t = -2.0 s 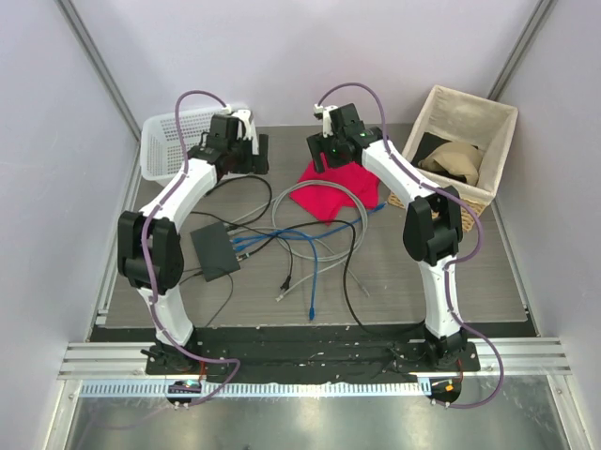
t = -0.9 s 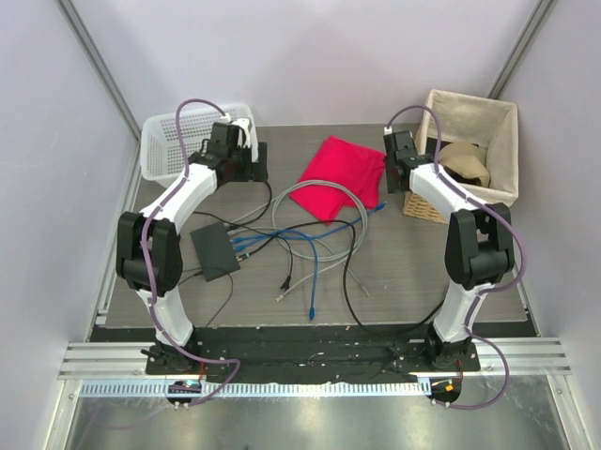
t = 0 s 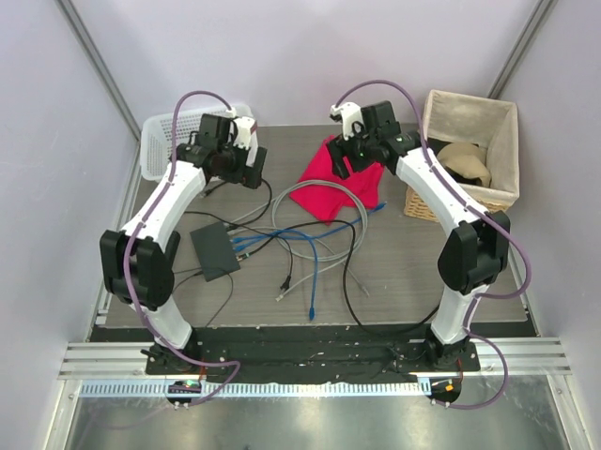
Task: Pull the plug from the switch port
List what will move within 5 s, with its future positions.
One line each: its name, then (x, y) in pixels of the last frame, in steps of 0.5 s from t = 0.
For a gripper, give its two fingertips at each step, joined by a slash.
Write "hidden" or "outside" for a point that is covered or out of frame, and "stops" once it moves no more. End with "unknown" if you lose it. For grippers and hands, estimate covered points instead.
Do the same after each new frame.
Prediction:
black network switch: (215, 251) (215, 251) (215, 251) (215, 251) (215, 251) (215, 251) (222, 249) (234, 243) (237, 242) (235, 244) (262, 246)
red cloth: (338, 178) (338, 178) (343, 169) stops
short black ethernet cable: (250, 195) (250, 195) (250, 195) (250, 195) (250, 195) (250, 195) (254, 194) (272, 192) (277, 192) (274, 192) (283, 189)
coiled grey ethernet cable: (316, 230) (316, 230) (316, 230) (316, 230) (316, 230) (316, 230) (321, 230) (337, 239) (342, 243) (339, 243) (349, 241)
blue ethernet cable: (294, 256) (294, 256) (294, 256) (294, 256) (294, 256) (294, 256) (299, 255) (308, 265) (311, 269) (311, 268) (327, 264)
blue ethernet cable: (314, 233) (314, 233) (313, 230) (313, 229) (313, 229) (313, 229) (317, 227) (327, 228) (331, 228) (330, 228) (344, 219)
long black ethernet cable: (348, 276) (348, 276) (348, 276) (348, 276) (348, 276) (348, 276) (352, 276) (360, 284) (363, 287) (362, 286) (372, 274)
robot's left gripper: (231, 172)/(260, 181) (204, 202)/(234, 216) (179, 233)/(210, 246) (190, 239)/(221, 244) (190, 234)/(220, 236) (192, 237)/(222, 237) (199, 237)/(228, 235) (232, 215)/(255, 228) (217, 222)/(243, 228) (217, 248)/(243, 244) (244, 255)/(269, 251)
robot's right gripper: (334, 172)/(353, 159) (341, 188)/(346, 187) (353, 151)/(355, 150) (353, 134)/(368, 132) (346, 136)/(363, 133) (345, 148)/(361, 144) (345, 150)/(362, 145) (348, 159)/(365, 154) stops

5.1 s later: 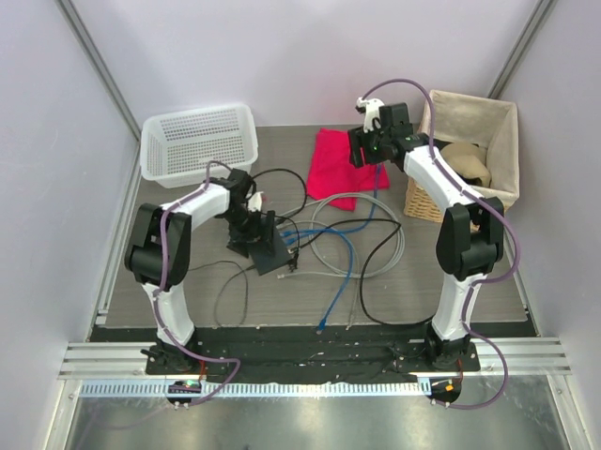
robot's left gripper: (248, 255)/(273, 252) (216, 238)/(241, 231) (222, 249)/(246, 244) (223, 242)/(243, 264) (247, 254)/(253, 268) (247, 260)/(253, 273) (253, 263)/(257, 271) (256, 269)/(257, 270) stops
robot's right gripper: (351, 161)/(369, 154) (297, 201)/(302, 194) (274, 242)/(274, 242) (273, 247)/(273, 247) stops

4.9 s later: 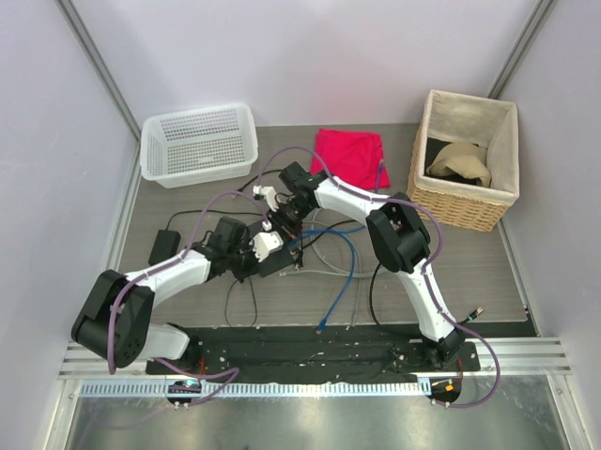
black network switch: (268, 247) (269, 249) (265, 251) (248, 257) (252, 247) (265, 239) (272, 236) (269, 238) (270, 238) (270, 238) (268, 243)
short black ethernet cable: (281, 188) (281, 188) (279, 189) (271, 195) (274, 191) (278, 186) stops
blue ethernet cable: (331, 263) (331, 263) (329, 265) (319, 271) (321, 266) (334, 258) (341, 252) stops
blue ethernet cable: (349, 217) (349, 217) (347, 218) (336, 225) (338, 221) (348, 215) (353, 210) stops
robot's left gripper: (257, 270)/(257, 271) (257, 272)/(258, 273) (255, 272)/(255, 273) (232, 280)/(233, 281) (233, 273)/(234, 274) (252, 255)/(252, 256) (258, 259)/(259, 260) stops
robot's right gripper: (277, 250)/(277, 250) (276, 251)/(276, 251) (274, 252)/(274, 252) (275, 249)/(275, 249) (286, 239)/(286, 239) (289, 222)/(290, 222) (283, 229)/(283, 229) (277, 229)/(277, 229) (263, 242)/(263, 242) stops

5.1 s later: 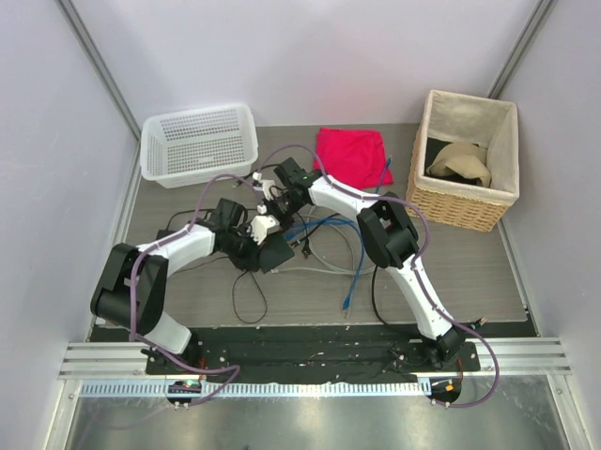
black network switch: (267, 244) (263, 245) (263, 245) (263, 245) (263, 245) (263, 245) (264, 244) (270, 238) (275, 233) (275, 237) (276, 266)
short black ethernet cable: (276, 185) (276, 187) (276, 187) (276, 187) (276, 187) (276, 187) (277, 186) (283, 183) (287, 180) (289, 184) (299, 210)
coiled grey ethernet cable: (350, 239) (350, 239) (350, 239) (350, 239) (350, 239) (350, 239) (351, 239) (356, 240) (360, 239) (361, 244) (367, 275)
blue ethernet cable: (340, 250) (339, 252) (339, 252) (339, 252) (339, 252) (339, 252) (339, 252) (343, 251) (346, 249) (347, 254) (353, 281)
blue ethernet cable: (352, 210) (351, 212) (351, 212) (351, 212) (351, 212) (351, 212) (352, 212) (354, 210) (358, 209) (358, 213) (357, 237)
long black ethernet cable: (379, 274) (379, 274) (379, 274) (379, 274) (379, 274) (379, 274) (380, 274) (382, 273) (385, 272) (385, 274) (388, 286)
robot's left gripper: (258, 267)/(258, 268) (250, 269)/(250, 270) (249, 269)/(250, 269) (208, 237)/(209, 238) (165, 202)/(169, 203) (197, 188)/(223, 193) (229, 238)/(234, 238) (239, 222)/(247, 223) (237, 217)/(248, 219) (234, 214)/(247, 216) (241, 222)/(254, 224)
robot's right gripper: (266, 243)/(266, 243) (265, 244)/(265, 244) (265, 244)/(265, 244) (265, 237)/(265, 237) (277, 218)/(277, 218) (286, 221)/(289, 219) (305, 227)/(306, 226) (314, 236)/(315, 234) (312, 178)/(312, 178) (312, 199)/(312, 199) (305, 239)/(305, 239)

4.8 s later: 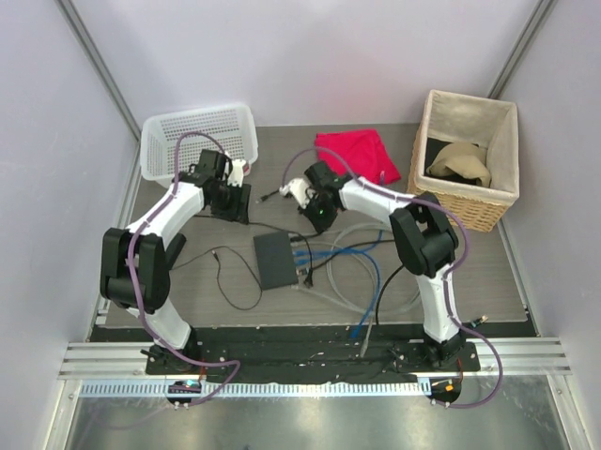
black network switch: (276, 261) (277, 273) (278, 284) (278, 288) (277, 283) (272, 262) (270, 256) stops
short black ethernet cable: (300, 206) (298, 214) (296, 222) (296, 224) (296, 222) (294, 204) stops
coiled grey ethernet cable: (368, 272) (366, 278) (365, 284) (364, 286) (364, 283) (358, 273) stops
robot's left gripper: (234, 219)/(248, 221) (255, 240)/(256, 240) (252, 250)/(252, 250) (241, 241)/(242, 241) (241, 240)/(241, 240) (243, 243)/(243, 243) (252, 241)/(252, 241) stops
robot's right gripper: (317, 229)/(317, 229) (305, 209)/(307, 206) (293, 245)/(297, 236) (286, 258)/(289, 252) (289, 253)/(292, 247) (295, 212)/(300, 204) (312, 208)/(319, 202) (317, 209)/(326, 203) (317, 213)/(326, 207) (315, 217)/(326, 212) (317, 221)/(323, 218)

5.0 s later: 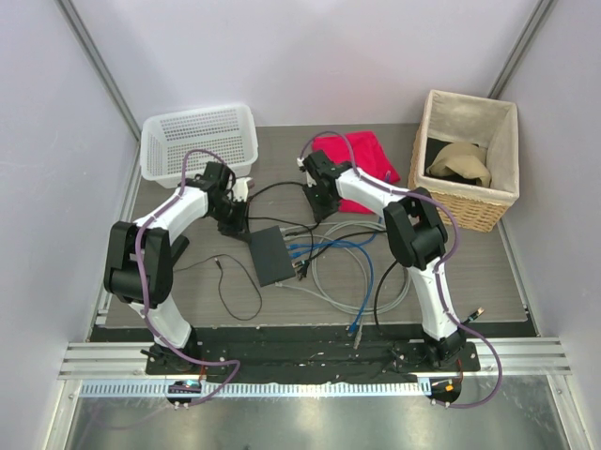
short black ethernet cable: (294, 202) (285, 180) (262, 176) (211, 246) (210, 251) stops
robot's left gripper: (250, 240)/(250, 240) (248, 241)/(248, 241) (228, 217)/(229, 217) (218, 214)/(220, 214) (220, 214)/(229, 215) (222, 214)/(230, 214) (221, 215)/(229, 215) (220, 215)/(229, 216) (216, 211)/(225, 212) (201, 185)/(211, 186) (216, 200)/(226, 200)
robot's right gripper: (317, 220)/(322, 218) (307, 182)/(307, 182) (280, 180)/(280, 180) (234, 230)/(245, 222) (310, 209)/(319, 204) (316, 229)/(324, 225) (307, 228)/(315, 225) (310, 232)/(313, 231) (283, 202)/(283, 202) (202, 228)/(209, 225) (244, 178)/(255, 178)

